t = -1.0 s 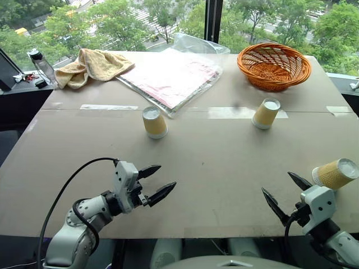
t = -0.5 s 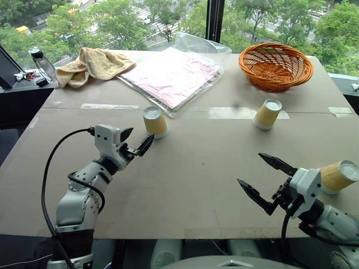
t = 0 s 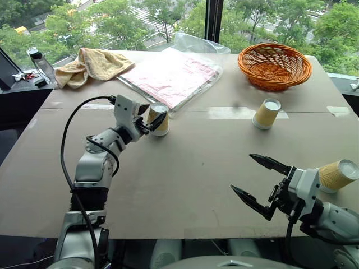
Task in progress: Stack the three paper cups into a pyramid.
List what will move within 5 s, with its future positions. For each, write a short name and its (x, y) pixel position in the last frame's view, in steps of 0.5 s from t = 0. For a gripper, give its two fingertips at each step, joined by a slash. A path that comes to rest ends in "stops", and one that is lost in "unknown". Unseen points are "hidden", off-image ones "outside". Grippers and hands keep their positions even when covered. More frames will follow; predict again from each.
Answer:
yellow paper cup: (158, 119) (176, 131) (193, 142) (202, 146) stops
left gripper: (150, 104)/(167, 112) (170, 115)/(183, 124) (189, 125)/(199, 137) (197, 129)/(206, 142) (192, 128)/(200, 144) (186, 127)/(195, 145) (193, 136)/(197, 161) (204, 150)/(204, 181) (206, 148)/(208, 180) stops
right gripper: (230, 185)/(249, 155) (231, 185)/(251, 156) (232, 184)/(253, 157) (242, 178)/(267, 154) (265, 165)/(296, 147) (288, 153)/(325, 140) (322, 152)/(358, 148) (335, 159)/(358, 158) (332, 159)/(354, 160) (335, 162)/(357, 160) (326, 157)/(349, 157)

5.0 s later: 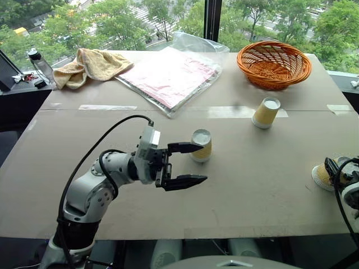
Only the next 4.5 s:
yellow paper cup: (333, 174) (322, 164) (310, 154) (258, 142) (223, 149) stops
yellow paper cup: (266, 113) (266, 113) (266, 113) (266, 113) (266, 113) (266, 113) (266, 112) (261, 113) (236, 121) (217, 127)
left gripper: (204, 147)/(208, 177) (198, 141)/(204, 170) (192, 136)/(201, 162) (169, 136)/(179, 157) (154, 148)/(162, 170) (154, 148)/(163, 169) (155, 148)/(164, 169) (152, 147)/(161, 168) (137, 145)/(145, 167) (127, 146)/(134, 166)
right gripper: (326, 157)/(349, 157) (314, 151)/(337, 150) (302, 145)/(324, 143) (248, 138)/(269, 128) (213, 147)/(231, 134) (230, 131)/(247, 120) (247, 115)/(263, 106) (254, 107)/(268, 99) (228, 119)/(240, 103) (206, 134)/(218, 107)

